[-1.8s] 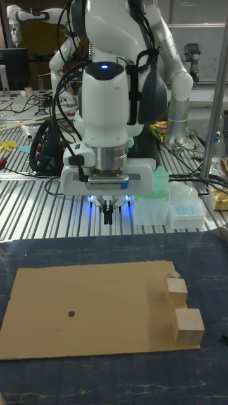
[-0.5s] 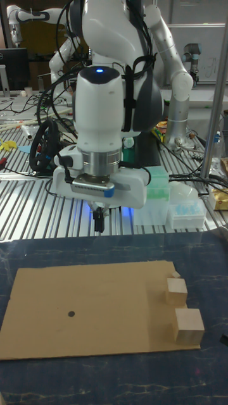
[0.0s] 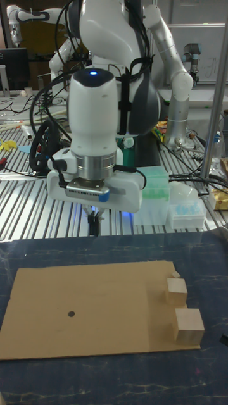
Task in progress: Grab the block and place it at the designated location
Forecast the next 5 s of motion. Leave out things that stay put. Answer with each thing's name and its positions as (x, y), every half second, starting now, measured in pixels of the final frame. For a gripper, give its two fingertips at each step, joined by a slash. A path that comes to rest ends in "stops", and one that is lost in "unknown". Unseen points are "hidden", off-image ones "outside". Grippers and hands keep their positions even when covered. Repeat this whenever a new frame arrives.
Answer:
black two-finger gripper: (92, 235)/(96, 236) (88, 236)/(92, 237) (85, 237)/(90, 238) (84, 237)/(88, 238) (84, 237)/(89, 238) (84, 238)/(89, 239) (84, 238)/(89, 240) (75, 252)/(80, 253) (67, 258)/(72, 260) (56, 265)/(61, 267) (43, 272)/(48, 274)

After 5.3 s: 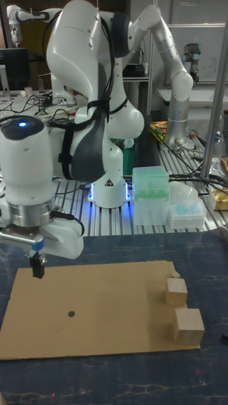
black two-finger gripper: (36, 277)/(41, 278) (30, 281)/(35, 282) (24, 285)/(29, 287) (22, 286)/(29, 289) (19, 286)/(30, 291) (15, 286)/(31, 293) (12, 286)/(31, 295) (9, 286)/(32, 298) (6, 286)/(32, 300) (3, 286)/(33, 302) (1, 287)/(24, 304)

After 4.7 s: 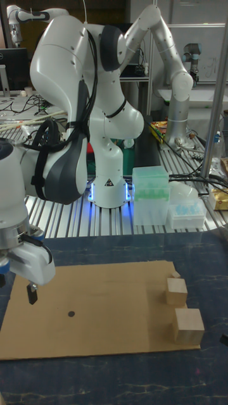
black two-finger gripper: (1, 286)/(33, 303) (0, 288)/(18, 304) outside outside outside outside outside outside outside (0, 313)/(0, 332) (0, 313)/(0, 332)

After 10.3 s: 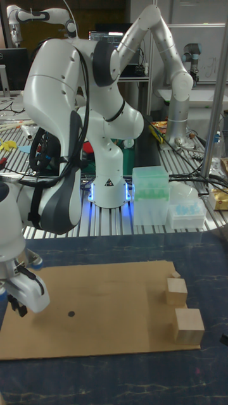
small wooden block: (19, 312) (19, 311) (19, 311) (30, 308) (45, 303) (54, 306) (63, 308) (68, 309) stops
black two-finger gripper: (15, 310)/(23, 316) (15, 310)/(23, 315) (14, 310)/(24, 315) (26, 307)/(36, 311) (41, 302)/(50, 307) (50, 305)/(59, 309) (59, 307)/(67, 312) (64, 308)/(73, 313) stops

